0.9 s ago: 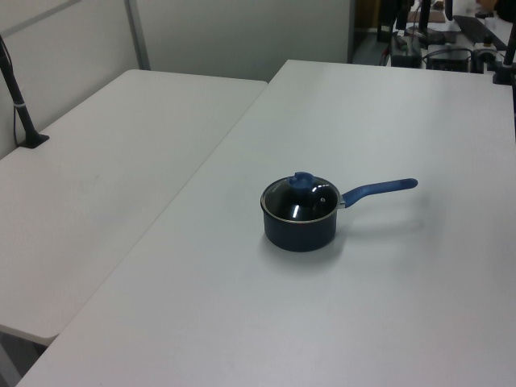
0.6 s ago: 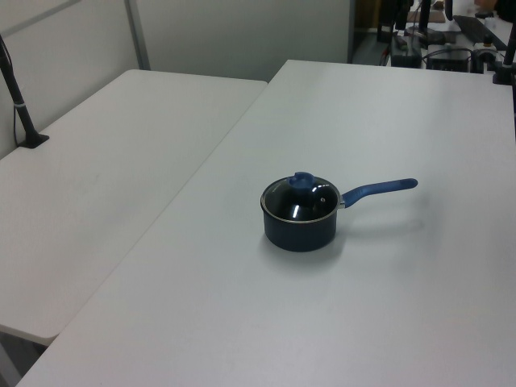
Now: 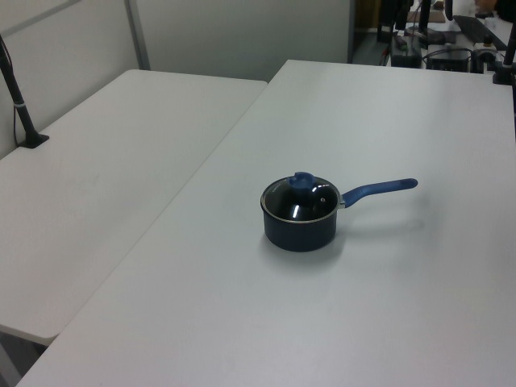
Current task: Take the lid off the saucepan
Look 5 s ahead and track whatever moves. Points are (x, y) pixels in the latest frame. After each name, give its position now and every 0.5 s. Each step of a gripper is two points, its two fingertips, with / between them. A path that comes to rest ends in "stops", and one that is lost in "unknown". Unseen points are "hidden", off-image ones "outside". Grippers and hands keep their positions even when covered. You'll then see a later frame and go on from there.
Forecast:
glass lid with blue knob: (301, 198) (301, 198) (301, 198) (301, 198) (301, 198) (301, 198) (301, 198) (301, 198) (300, 198) (319, 164) (362, 135)
gripper: (401, 31)/(387, 43) (399, 32)/(389, 45) (374, 56)/(364, 70) (341, 120)/(324, 138) (325, 163)/(300, 180) (322, 170)/(296, 187) (315, 168)/(288, 183) (313, 176)/(287, 192) (309, 184)/(291, 196) (322, 155)/(306, 168) (370, 106)/(364, 118)

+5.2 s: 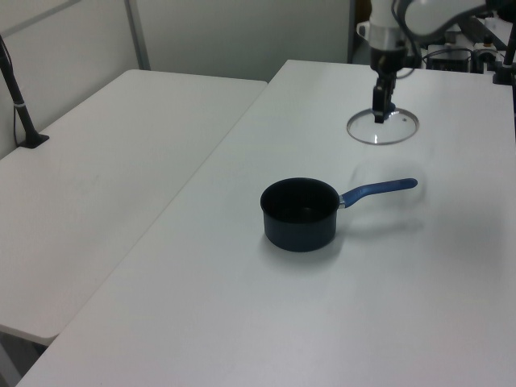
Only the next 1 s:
glass lid with blue knob: (383, 125) (395, 151) (394, 162)
gripper: (386, 112)/(380, 123) (398, 140)/(394, 152) (395, 141)/(389, 156)

